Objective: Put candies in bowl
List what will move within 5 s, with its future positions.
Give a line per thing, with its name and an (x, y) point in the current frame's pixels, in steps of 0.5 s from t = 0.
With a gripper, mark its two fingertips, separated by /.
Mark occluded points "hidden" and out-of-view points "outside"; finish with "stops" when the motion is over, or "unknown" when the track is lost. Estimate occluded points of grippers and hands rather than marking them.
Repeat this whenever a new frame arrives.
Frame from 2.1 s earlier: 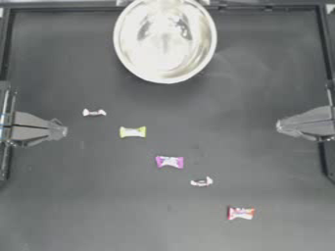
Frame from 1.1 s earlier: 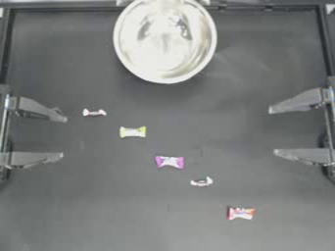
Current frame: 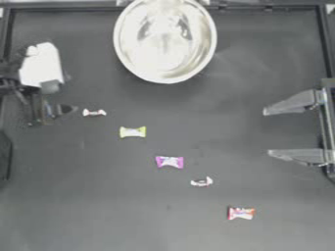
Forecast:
small white and brown twist-wrapped candy: (94, 113) (94, 113) (94, 113) (96, 111) (100, 108) (104, 104) (119, 82) hidden (159, 59) stops
left gripper: (71, 78)/(77, 108) (80, 85)/(85, 114) (90, 92)/(93, 119) (97, 97)/(99, 119) (101, 98)/(102, 113) (105, 100)/(106, 107) (129, 64)/(130, 69) (153, 26)/(154, 31) (157, 16)/(164, 32) (141, 32)/(148, 54) (114, 62)/(118, 84)

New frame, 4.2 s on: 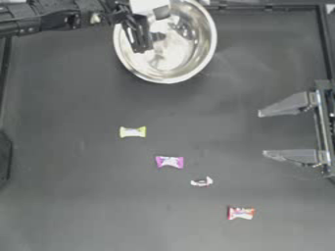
red and white wrapped candy: (241, 213) (241, 213) (241, 213) (241, 213) (241, 213) (241, 213) hidden hidden hidden hidden (228, 182)
left gripper: (157, 14)/(166, 36) (130, 44)/(136, 66) (103, 74)/(106, 96) (76, 104)/(77, 127) (72, 110)/(72, 133) (69, 114)/(68, 136) (69, 112)/(68, 135) (69, 112)/(69, 134) (69, 112)/(69, 134) (70, 113)/(70, 135) (72, 114)/(72, 135)
right gripper: (258, 114)/(263, 153) (259, 114)/(263, 153) (259, 114)/(264, 153) (260, 115)/(265, 153) (263, 137)/(263, 176) (264, 161)/(260, 200) (251, 185)/(250, 220) (238, 201)/(238, 231) (235, 206)/(236, 223) (231, 196)/(232, 207) (226, 178)/(226, 185)

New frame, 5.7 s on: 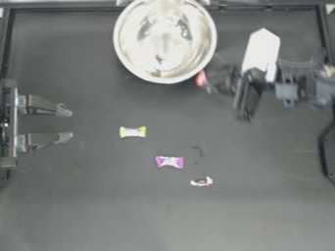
red and white wrapped candy: (206, 80) (189, 32) (170, 20) (163, 35) (162, 37) stops
left gripper: (72, 114)/(73, 135) (79, 114)/(79, 135) (79, 114)/(79, 135) (79, 114)/(79, 135) (79, 113)/(79, 133) (79, 113)/(79, 133) (79, 114)/(79, 134) (89, 115)/(89, 135) (108, 113)/(108, 134) (123, 115)/(123, 136) (133, 121)/(132, 142)
right gripper: (205, 77)/(205, 83) (186, 32)/(187, 37) (167, 20)/(169, 25) (165, 16)/(158, 33) (172, 28)/(166, 52) (194, 64)/(192, 97) (233, 103)/(235, 137) (251, 113)/(255, 148) stops

